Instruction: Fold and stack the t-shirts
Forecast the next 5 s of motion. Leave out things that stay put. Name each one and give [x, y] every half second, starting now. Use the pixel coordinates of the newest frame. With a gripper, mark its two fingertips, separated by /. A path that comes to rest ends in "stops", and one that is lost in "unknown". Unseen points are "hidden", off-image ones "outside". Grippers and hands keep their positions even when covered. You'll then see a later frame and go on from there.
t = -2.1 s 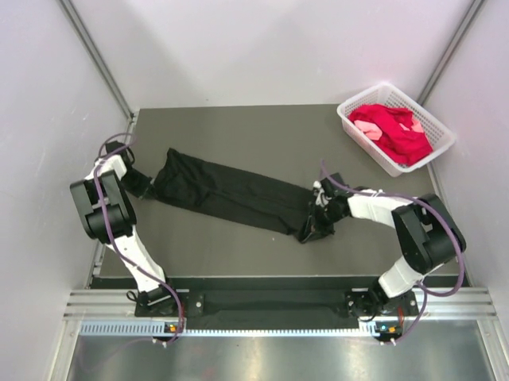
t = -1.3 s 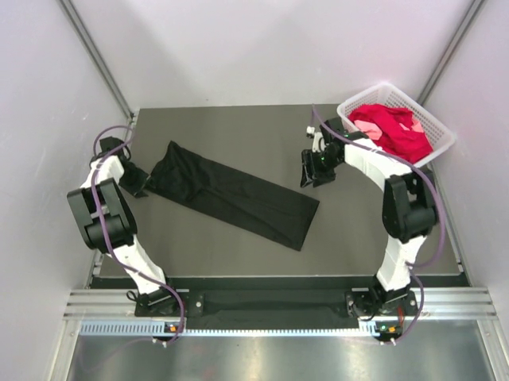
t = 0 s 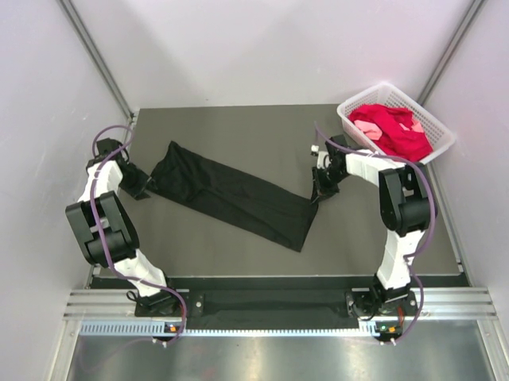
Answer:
black t-shirt: [231, 194] [249, 205] [258, 213] [258, 213] [258, 213] [258, 213] [258, 209] [256, 197] [258, 197] [260, 197] [262, 197]
robot's left gripper: [149, 195]/[155, 188] [150, 195]/[157, 186] [170, 195]/[176, 186] [174, 190]/[179, 179] [179, 186]/[182, 178] [180, 179]/[182, 175] [182, 168]/[182, 167] [205, 135]/[205, 135] [233, 129]/[235, 125] [199, 144]/[208, 136] [227, 225]/[237, 219]
robot's right gripper: [313, 202]/[313, 202] [334, 224]/[334, 224] [324, 187]/[334, 188] [257, 151]/[266, 149] [231, 153]/[238, 151] [226, 160]/[231, 159] [229, 157]/[229, 157] [257, 141]/[257, 141] [276, 133]/[278, 133] [286, 145]/[295, 146] [300, 213]/[310, 213]

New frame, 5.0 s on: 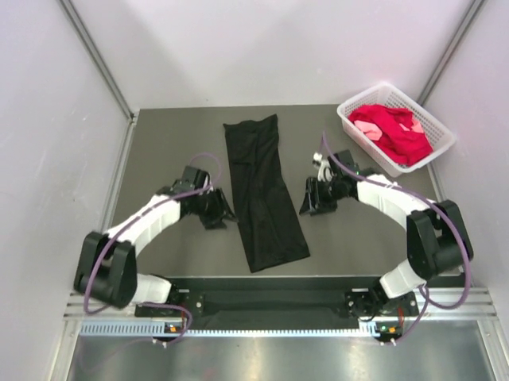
black t-shirt: [262, 197] [262, 197] [263, 197] [263, 198] [264, 199] [265, 202] [265, 201] [263, 187] [261, 176] [260, 172] [260, 170]
robot's left gripper: [227, 225]/[237, 219] [237, 258]/[247, 251] [237, 260]/[247, 252] [242, 269]/[251, 262] [253, 269]/[254, 268] [244, 272]/[244, 272] [240, 272]/[240, 272] [232, 224]/[232, 224] [232, 189]/[232, 189] [230, 176]/[230, 176] [233, 172]/[233, 172]
robot's right gripper: [300, 213]/[310, 213] [304, 245]/[313, 246] [307, 253]/[308, 253] [310, 254]/[310, 254] [310, 255]/[310, 255] [309, 269]/[309, 269] [307, 270]/[307, 270] [289, 215]/[289, 215] [286, 185]/[286, 185] [282, 173]/[283, 173] [284, 167]/[284, 168]

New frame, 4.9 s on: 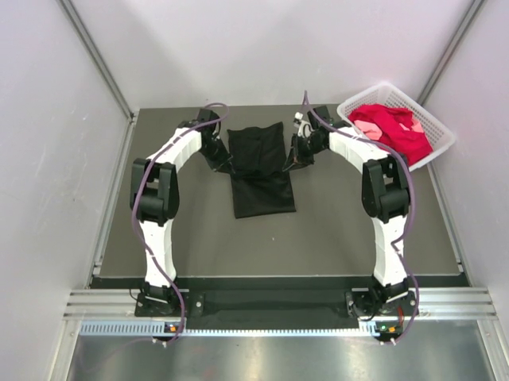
black t-shirt: [260, 171] [260, 170] [259, 169] [259, 169] [259, 169] [259, 169] [259, 169] [259, 169] [259, 169] [259, 170] [259, 187]
robot's left gripper: [233, 173]/[233, 173] [234, 171]/[234, 171] [235, 167]/[235, 167] [231, 167]/[235, 165] [222, 162]/[228, 157] [240, 191]/[247, 187] [233, 202]/[241, 198] [230, 213]/[240, 207] [232, 213]/[241, 207] [237, 211]/[237, 211] [233, 236]/[233, 236]
robot's right gripper: [284, 170]/[285, 170] [283, 170]/[283, 170] [284, 160]/[284, 160] [281, 163]/[283, 164] [284, 158]/[292, 159] [279, 198]/[286, 199] [288, 203]/[296, 203] [288, 207]/[298, 208] [285, 205]/[293, 208] [291, 207]/[291, 207] [296, 228]/[296, 228]

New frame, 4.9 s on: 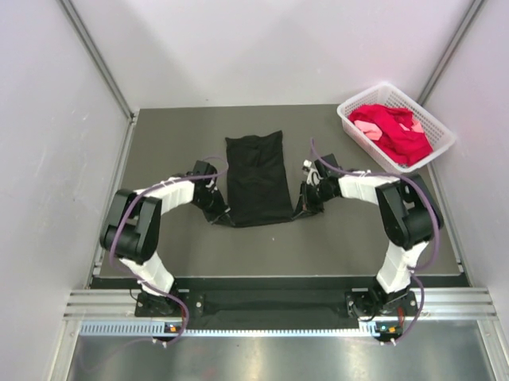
black t-shirt: [258, 181] [263, 211] [263, 203] [262, 197] [260, 191] stops
robot's left gripper: [233, 224]/[233, 224] [236, 256]/[236, 256] [235, 237]/[235, 237] [232, 187]/[232, 187] [231, 173]/[231, 173] [236, 169]/[236, 169] [223, 167]/[234, 160] [247, 195]/[248, 195] [242, 201]/[242, 201] [244, 212]/[244, 212] [244, 190]/[244, 190]
robot's right gripper: [293, 217]/[293, 217] [300, 251]/[301, 251] [300, 232]/[300, 232] [293, 188]/[293, 188] [285, 169]/[286, 169] [286, 166]/[286, 166] [288, 157]/[295, 159] [264, 198]/[264, 198] [283, 199]/[283, 199] [276, 207]/[276, 207] [279, 193]/[279, 193]

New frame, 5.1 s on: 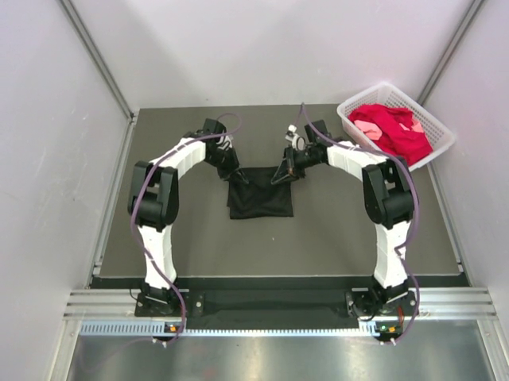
black t-shirt: [260, 193] [260, 191] [260, 189] [260, 189] [261, 189] [263, 190] [253, 183] [200, 155] [171, 142] [161, 133] [158, 131]
robot's left gripper: [247, 182]/[247, 182] [244, 174]/[244, 174] [245, 167]/[246, 166] [224, 161]/[235, 154] [213, 183]/[233, 173] [237, 183]/[249, 176] [231, 176]/[231, 176] [177, 145]/[177, 145] [151, 130]/[151, 130] [147, 124]/[147, 124] [132, 116]/[151, 122]
robot's right gripper: [272, 183]/[272, 183] [274, 171]/[275, 171] [275, 163]/[275, 164] [281, 153]/[282, 154] [301, 149]/[304, 150] [317, 196]/[320, 197] [318, 197]/[320, 198] [323, 208]/[326, 208] stops

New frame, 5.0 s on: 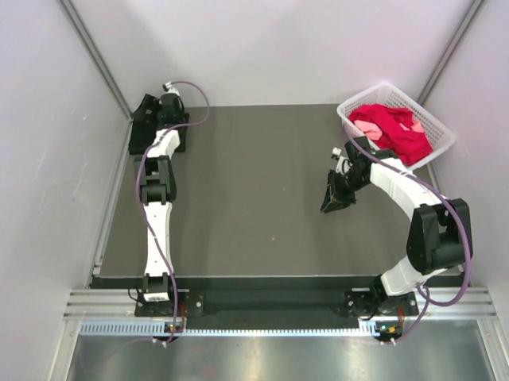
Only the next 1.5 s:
robot's left gripper: [132, 116]/[151, 122] [149, 108]/[172, 109] [216, 166]/[241, 161] [201, 224]/[218, 213]
robot's right gripper: [322, 211]/[324, 212] [319, 208]/[322, 209] [324, 218]/[327, 218] [322, 240]/[330, 242]

